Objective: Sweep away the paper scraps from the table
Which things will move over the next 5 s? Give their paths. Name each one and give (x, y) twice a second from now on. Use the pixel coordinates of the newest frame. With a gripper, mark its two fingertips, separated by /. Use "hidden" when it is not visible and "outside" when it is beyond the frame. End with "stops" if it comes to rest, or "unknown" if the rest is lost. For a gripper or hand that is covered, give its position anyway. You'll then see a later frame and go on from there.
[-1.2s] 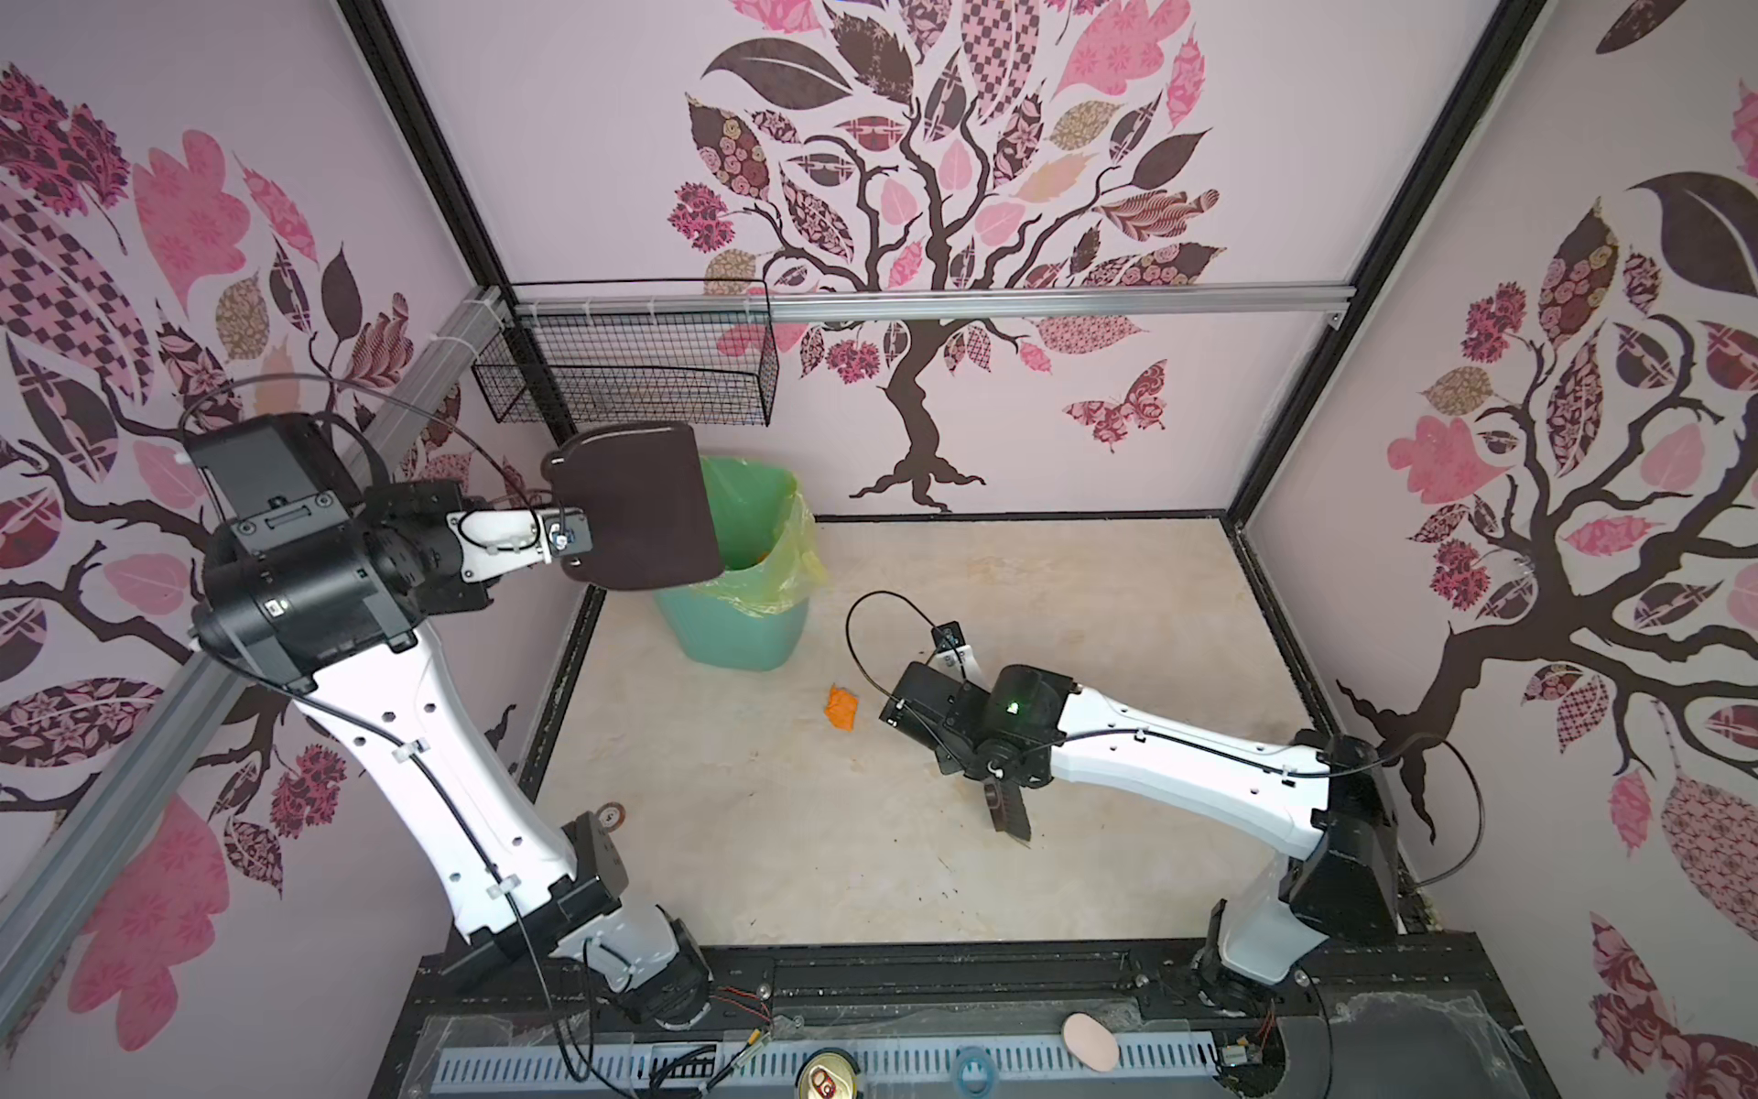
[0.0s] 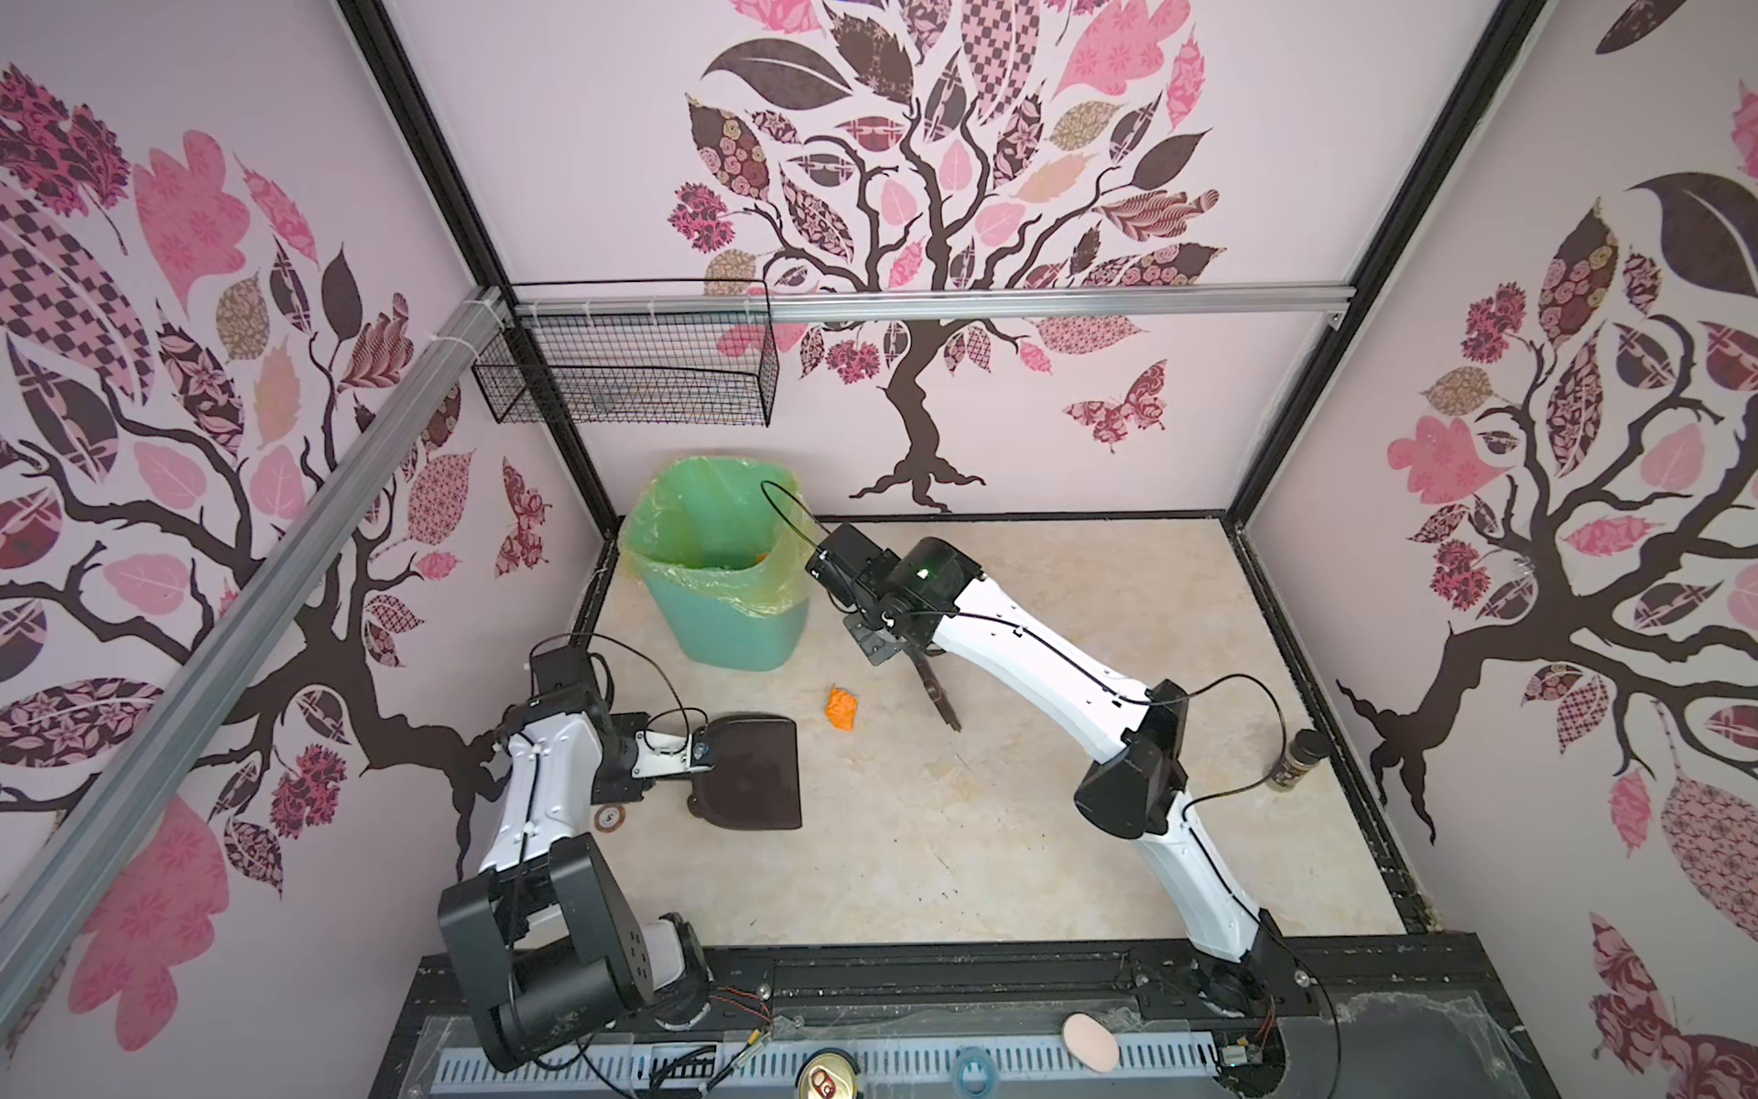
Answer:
dark brown dustpan: (731, 769) (736, 763) (741, 757) (749, 732) (753, 675) (720, 593) (680, 521) (675, 518) (669, 512) (679, 489) (731, 571)
dark brown hand brush: (926, 676) (881, 701) (837, 727) (867, 724) (985, 701) (999, 740) (999, 758) (984, 768) stops
orange paper scrap: (840, 706) (815, 726) (790, 746) (784, 732) (798, 664) (768, 588) (725, 522) (720, 525) hidden hidden hidden
robot's left gripper: (648, 761)/(647, 778) (652, 761)/(652, 777) (652, 760)/(652, 776) (663, 747)/(665, 764) (652, 697)/(657, 715) (618, 620)/(623, 638) (571, 543)/(577, 560) (560, 535)/(565, 551) (552, 493)/(552, 511) (566, 470)/(569, 489) (621, 628)/(625, 650)
robot's right gripper: (884, 626)/(898, 615) (835, 645)/(848, 632) (767, 691)/(780, 678) (833, 652)/(851, 642) (988, 652)/(1008, 645) (989, 691)/(1007, 684) (996, 708)/(1014, 703) stops

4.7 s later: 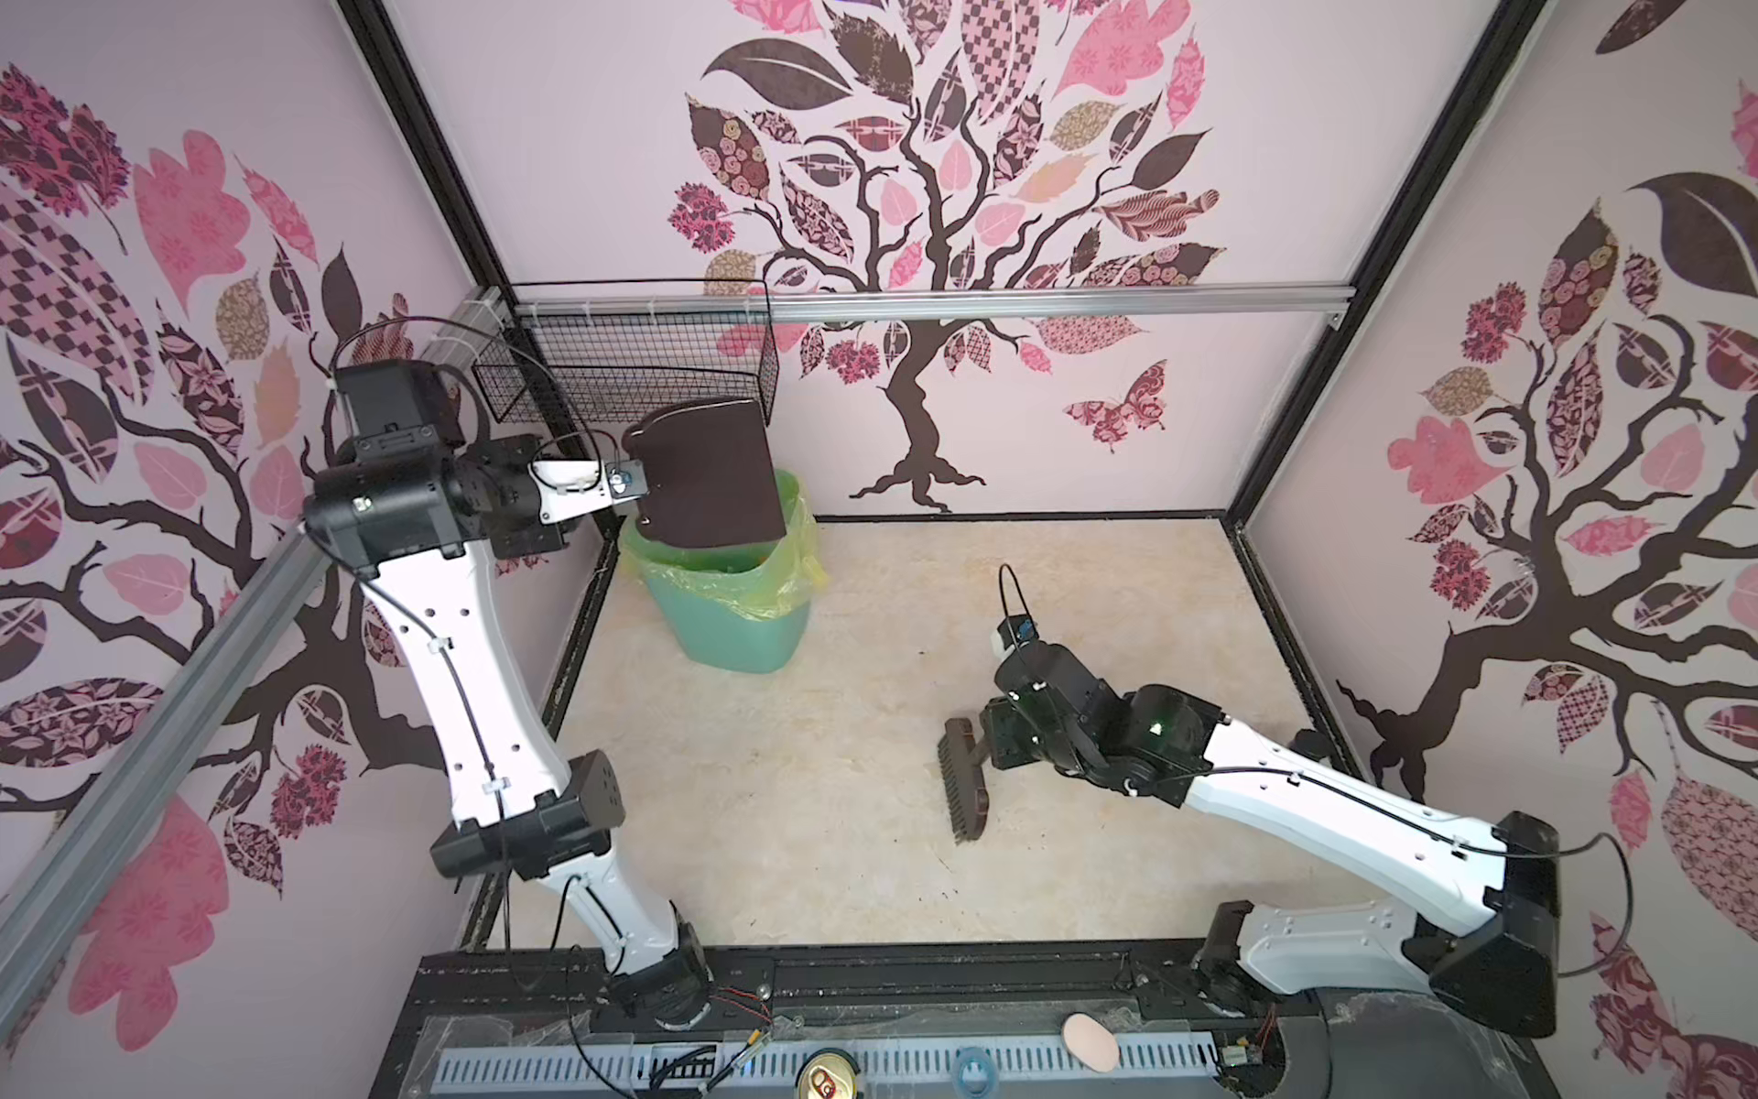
dark brown dustpan: (689, 475) (758, 635) (808, 735) (830, 745) (843, 761) stops
dark brown hand brush: (978, 769) (993, 768) (1005, 764) (1009, 760) (1016, 753) (1020, 736) (1022, 651) (1037, 672) (1044, 706) stops
robot's left gripper: (566, 482)/(572, 503) (670, 727)/(673, 748) (712, 730)/(714, 746) (746, 755)/(749, 771) (759, 774)/(761, 789) (760, 757)/(769, 808) (690, 651)/(731, 701) (696, 687)/(745, 722) (700, 682)/(746, 703) (669, 646)/(722, 654) (697, 672)/(756, 673)
robot's right gripper: (982, 718)/(999, 714) (998, 716)/(1016, 711) (1003, 713)/(1021, 708) (1006, 711)/(1024, 706) (1011, 703)/(1029, 698) (1011, 701)/(1030, 696) (1065, 619)/(1080, 624) (1097, 668)/(1105, 679) (1112, 728)/(1139, 777) (1139, 719)/(1186, 774) (1146, 678)/(1221, 699)

